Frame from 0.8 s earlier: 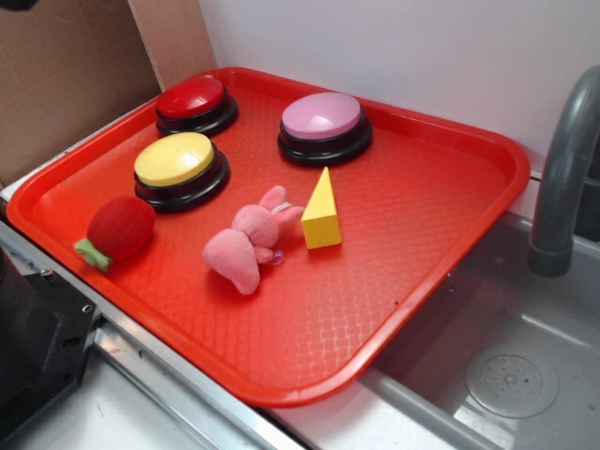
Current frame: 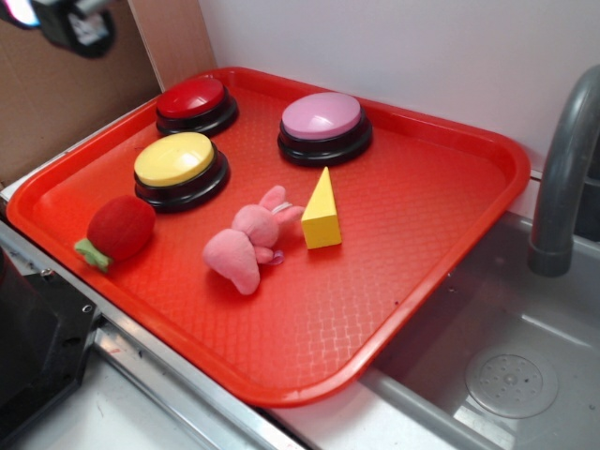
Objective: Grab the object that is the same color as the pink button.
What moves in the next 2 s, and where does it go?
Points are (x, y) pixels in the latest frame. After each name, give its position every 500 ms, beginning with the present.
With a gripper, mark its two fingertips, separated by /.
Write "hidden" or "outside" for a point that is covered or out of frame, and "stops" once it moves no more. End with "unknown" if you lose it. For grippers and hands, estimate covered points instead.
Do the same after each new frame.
pink plush bunny: (249, 240) (250, 241) (251, 242) (253, 234) (255, 219)
yellow triangular block: (322, 215) (322, 215) (322, 215) (327, 214) (336, 213)
robot's right gripper: (55, 33)/(107, 53) (204, 150)/(261, 172) (239, 235)/(292, 263) (235, 240)/(281, 265) (248, 203)/(278, 219)

